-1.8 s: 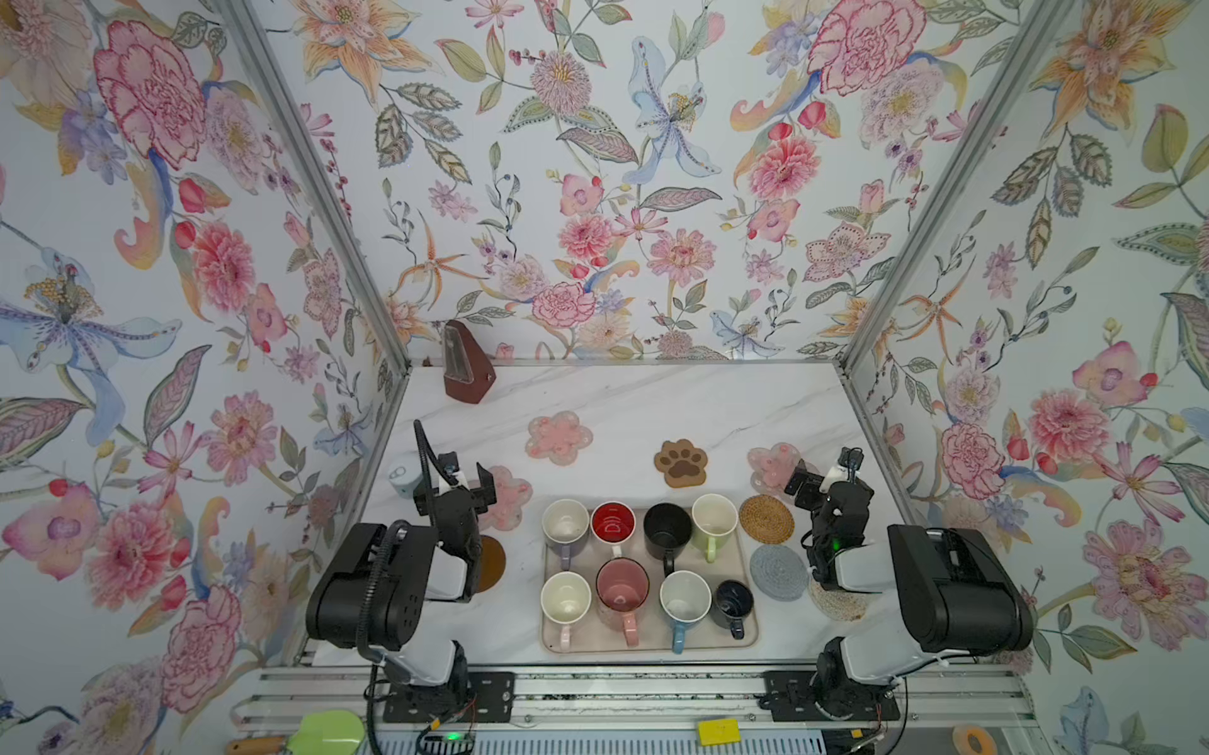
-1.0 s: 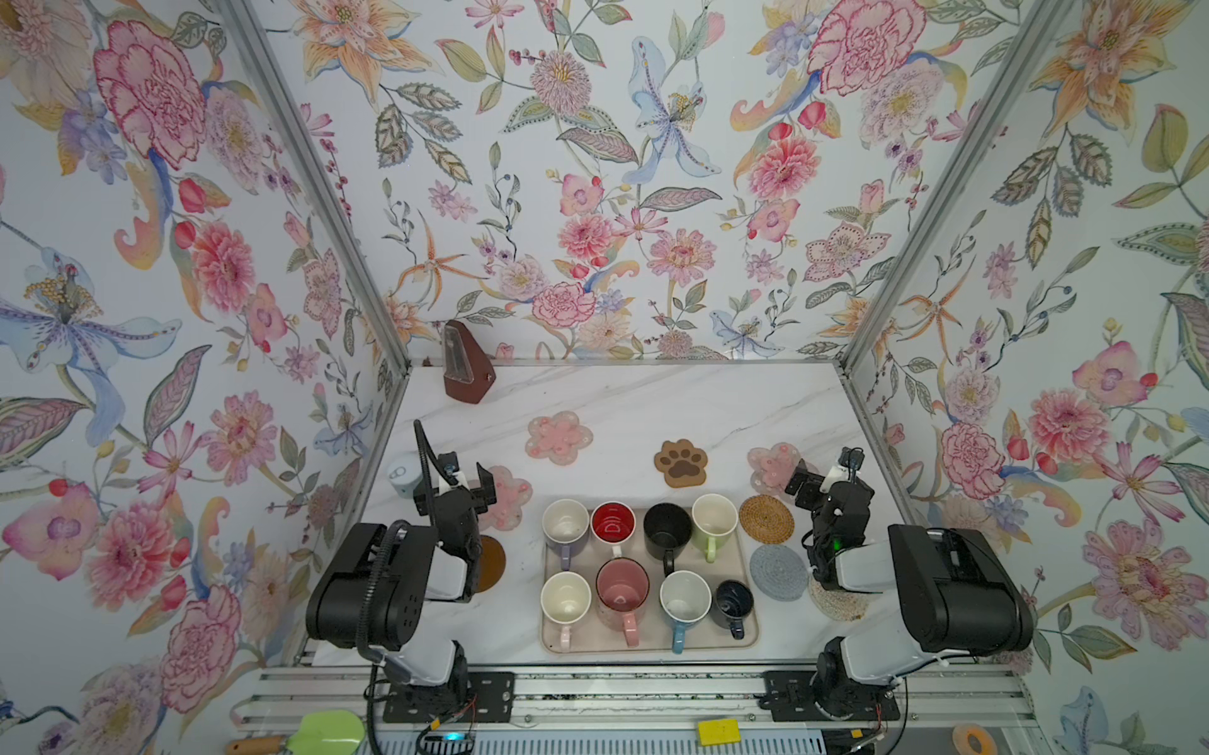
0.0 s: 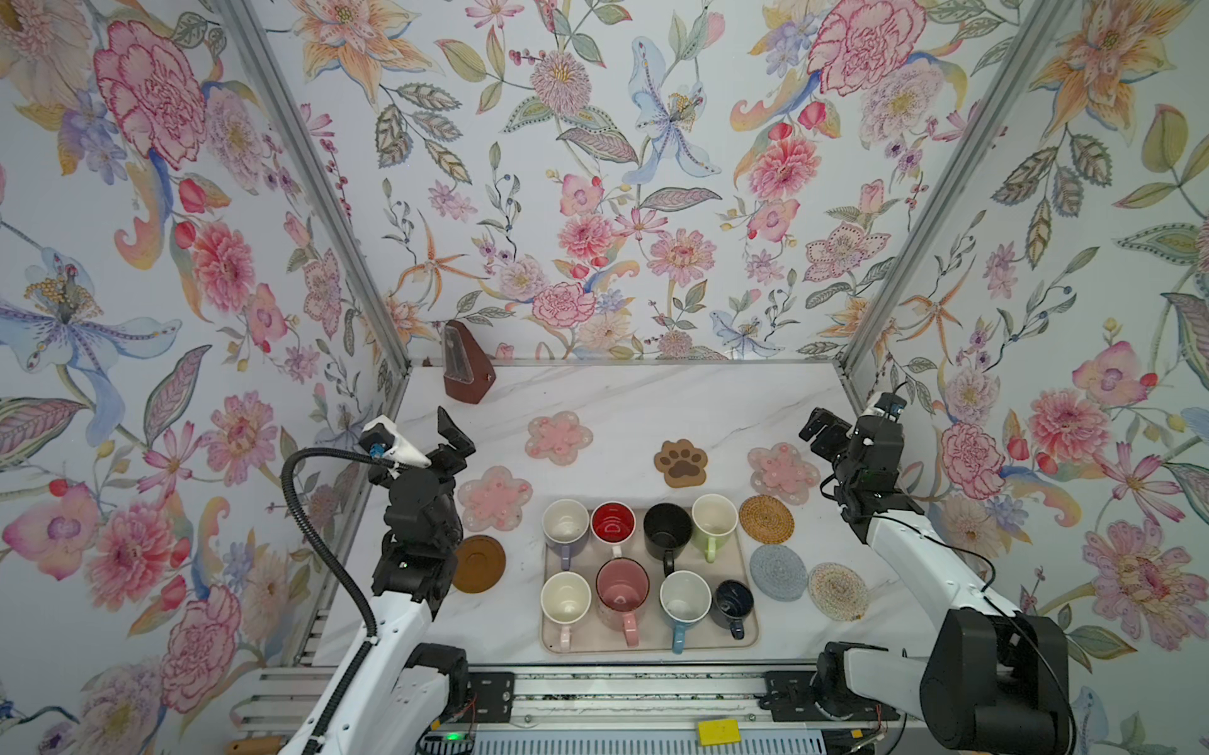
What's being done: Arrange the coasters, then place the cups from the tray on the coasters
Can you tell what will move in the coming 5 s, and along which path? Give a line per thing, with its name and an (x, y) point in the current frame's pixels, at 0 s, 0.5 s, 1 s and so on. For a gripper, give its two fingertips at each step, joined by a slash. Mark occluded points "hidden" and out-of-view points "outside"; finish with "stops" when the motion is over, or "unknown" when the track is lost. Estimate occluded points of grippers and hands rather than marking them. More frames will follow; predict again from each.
pink flower coaster: (782, 472) (782, 472) (782, 472) (782, 472) (775, 458) (771, 453) (769, 451) (769, 449) (778, 447) (807, 445) (815, 440)
left gripper: (387, 423)/(442, 408) (416, 438)/(470, 428) (419, 435)/(474, 427) (419, 434)/(474, 425) (416, 433)/(471, 423) stops
right gripper: (818, 408)/(801, 436) (780, 459)/(765, 485) (768, 468)/(756, 495) (761, 471)/(748, 498) (758, 449)/(745, 474) (750, 443)/(739, 469) (741, 442)/(732, 470) (739, 437)/(733, 465) (750, 428)/(744, 455) (780, 423)/(771, 449) (792, 410)/(781, 434)

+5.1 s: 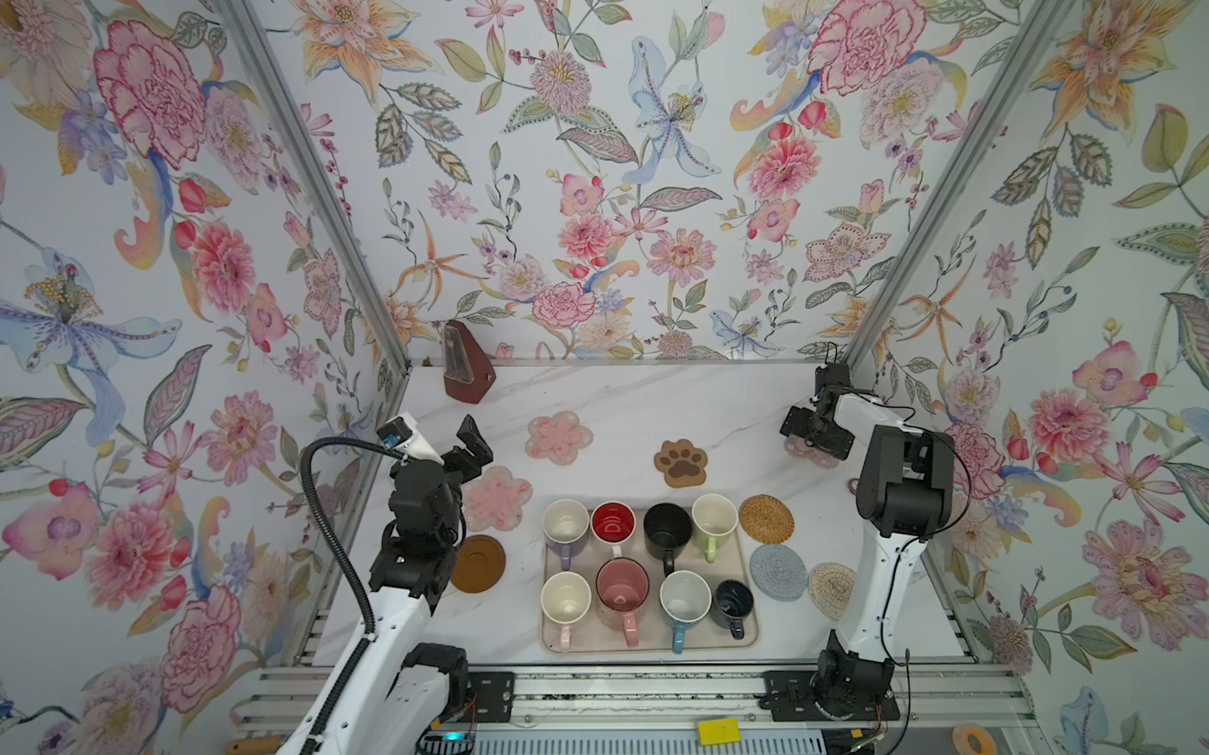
tan woven round coaster: (765, 519) (765, 519) (765, 519) (765, 519) (765, 519) (765, 519) (765, 519) (765, 519) (765, 515) (765, 492) (765, 461)
left gripper: (412, 425)/(468, 415) (412, 425)/(468, 415) (412, 425)/(468, 415) (423, 422)/(478, 414) (463, 419)/(504, 404) (528, 448)/(540, 414) (545, 456)/(552, 416) (551, 458)/(560, 416) (560, 461)/(571, 420) (569, 467)/(582, 425) (579, 469)/(596, 429)
right gripper: (793, 408)/(782, 432) (795, 410)/(784, 434) (779, 420)/(772, 446) (784, 416)/(776, 442) (792, 404)/(783, 431) (790, 461)/(776, 489) (793, 495)/(776, 524) (774, 488)/(757, 516) (757, 476)/(740, 502) (752, 454)/(737, 479) (754, 425)/(739, 449)

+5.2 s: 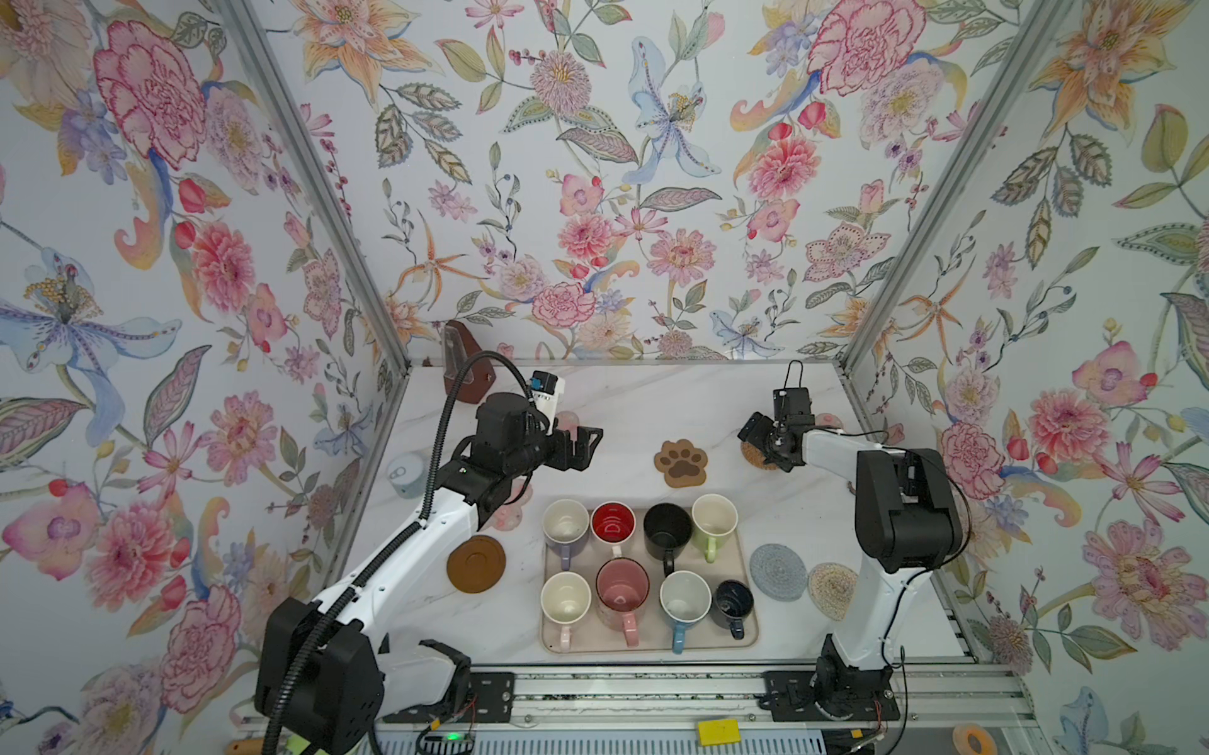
blue-grey round coaster: (778, 572) (778, 572) (778, 572) (778, 572) (778, 572) (778, 572) (778, 572) (777, 569) (773, 555) (768, 531) (752, 504)
right gripper: (756, 413)/(741, 438) (762, 423)/(746, 449) (768, 434)/(751, 459) (772, 444)/(756, 471) (771, 455)/(756, 483) (769, 492)/(753, 521) (771, 521)/(753, 549) (769, 520)/(750, 547) (765, 505)/(745, 532) (758, 480)/(739, 506) (739, 454)/(721, 479)

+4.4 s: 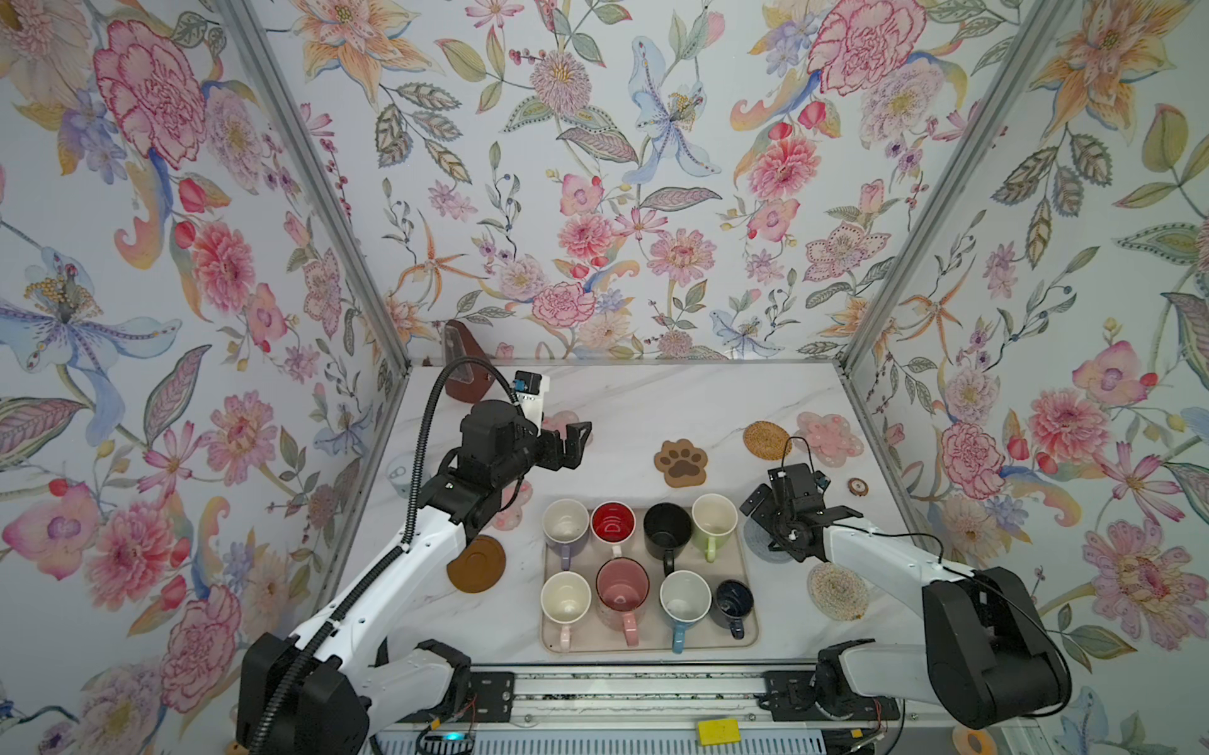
blue-grey round coaster: (771, 536) (755, 510) (740, 483) (727, 460) (723, 448) stops
left gripper: (576, 468)/(591, 423) (576, 467)/(590, 422) (575, 467)/(589, 421) (574, 466)/(587, 421) (574, 466)/(587, 421) (574, 466)/(587, 421) (575, 466)/(588, 422) (581, 470)/(595, 427) (592, 479)/(610, 439) stops
right gripper: (761, 485)/(742, 512) (742, 459)/(725, 485) (723, 433)/(707, 458) (707, 409)/(693, 434) (702, 399)/(689, 424) (700, 395)/(688, 420) (717, 406)/(704, 433) (756, 445)/(740, 473) (787, 491)/(767, 518) (810, 519)/(788, 544) (818, 520)/(795, 542)

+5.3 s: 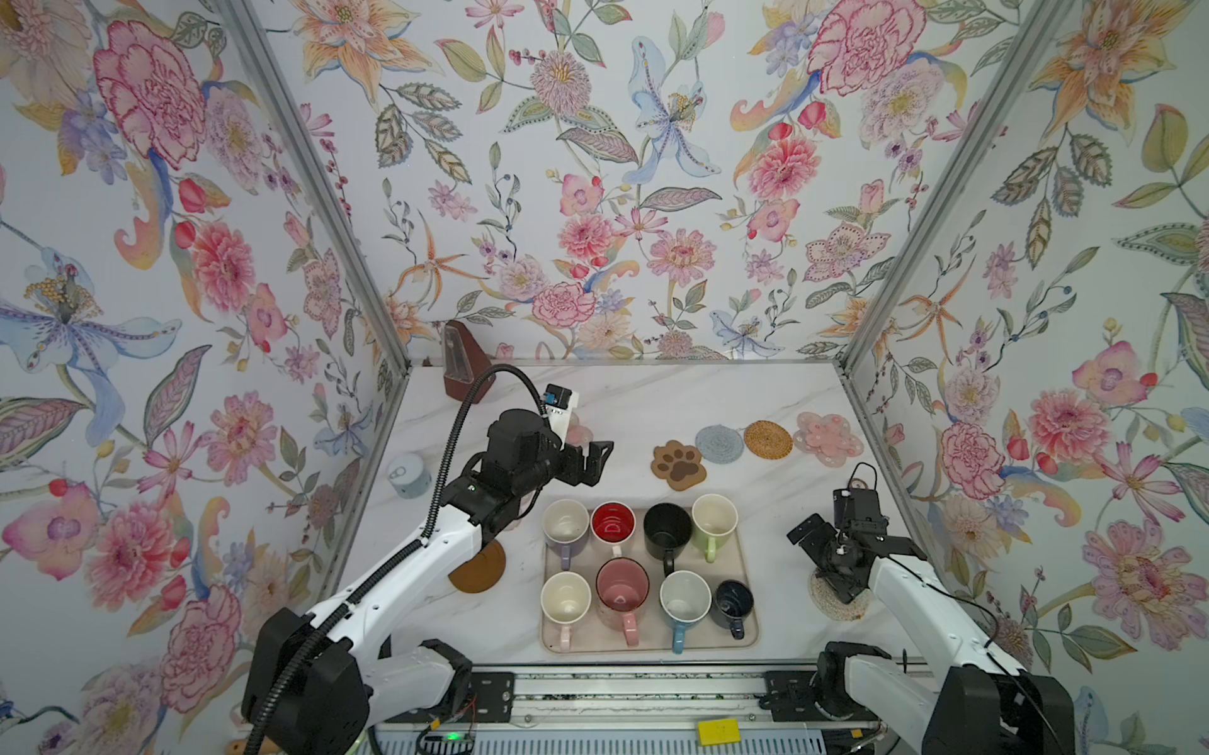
cream woven round coaster: (839, 591) (830, 567) (804, 531) (773, 500) (752, 488) (734, 480) (718, 474) (699, 470) (682, 463) (672, 454) (671, 453)
brown paw-shaped coaster: (678, 464) (678, 464) (678, 464) (678, 464) (676, 464) (673, 463) (671, 462) (652, 457) (634, 448) (623, 442) (623, 442)
left gripper: (595, 483)/(614, 442) (594, 483)/(612, 442) (593, 483)/(612, 442) (592, 483)/(611, 442) (591, 483)/(610, 442) (591, 483)/(609, 442) (591, 483)/(608, 442) (590, 483)/(608, 440) (589, 482)/(608, 440) (584, 480)/(597, 436) (576, 482)/(584, 437)
right gripper: (814, 515)/(792, 538) (802, 497)/(781, 520) (775, 469)/(756, 492) (745, 444)/(729, 468) (723, 437)/(709, 463) (703, 435)/(691, 460) (686, 432)/(674, 459) (666, 426)/(653, 452) (648, 418)/(634, 442) (644, 404)/(630, 427) (655, 406)/(641, 428)

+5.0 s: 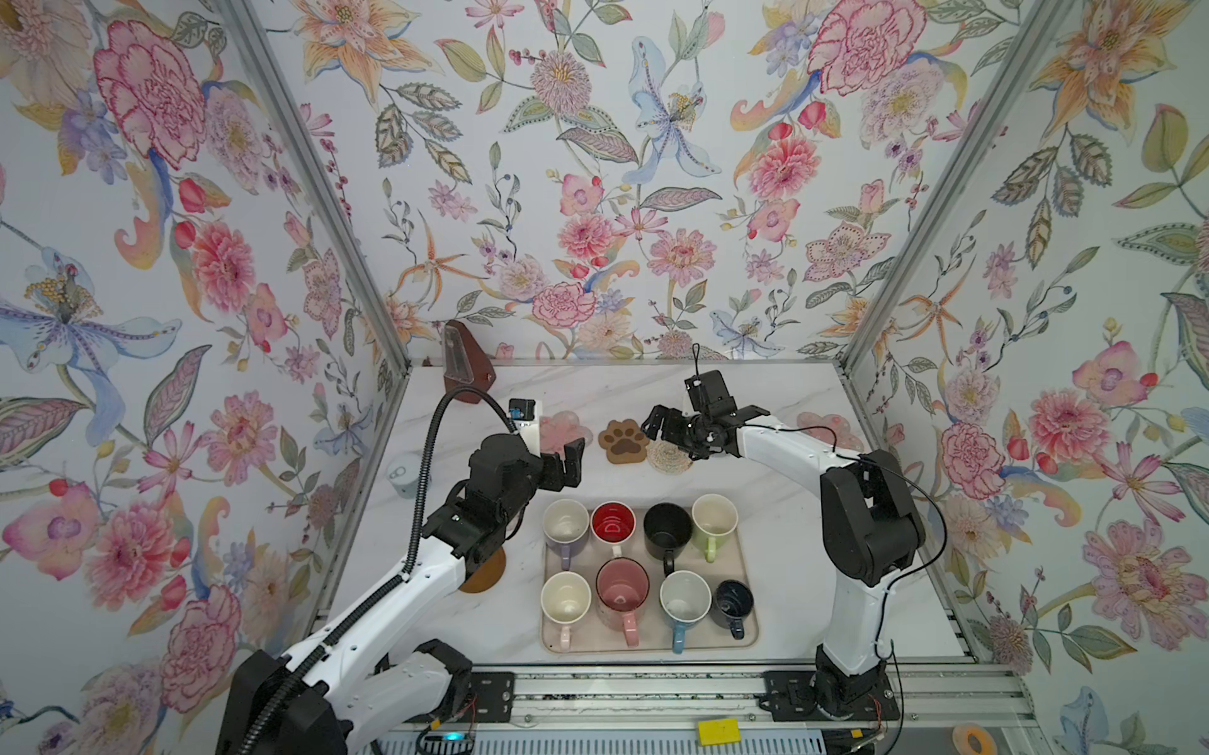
left gripper: (576, 483)/(584, 438) (569, 493)/(576, 449) (562, 497)/(569, 454) stops
right gripper: (656, 408)/(642, 430) (648, 415)/(640, 440) (642, 417)/(636, 443) (637, 410)/(632, 436) (635, 404)/(629, 431) (635, 405)/(629, 432) (641, 407)/(636, 433) (647, 408)/(641, 434) (653, 408)/(647, 434) (729, 406)/(720, 433) (748, 410)/(737, 436)

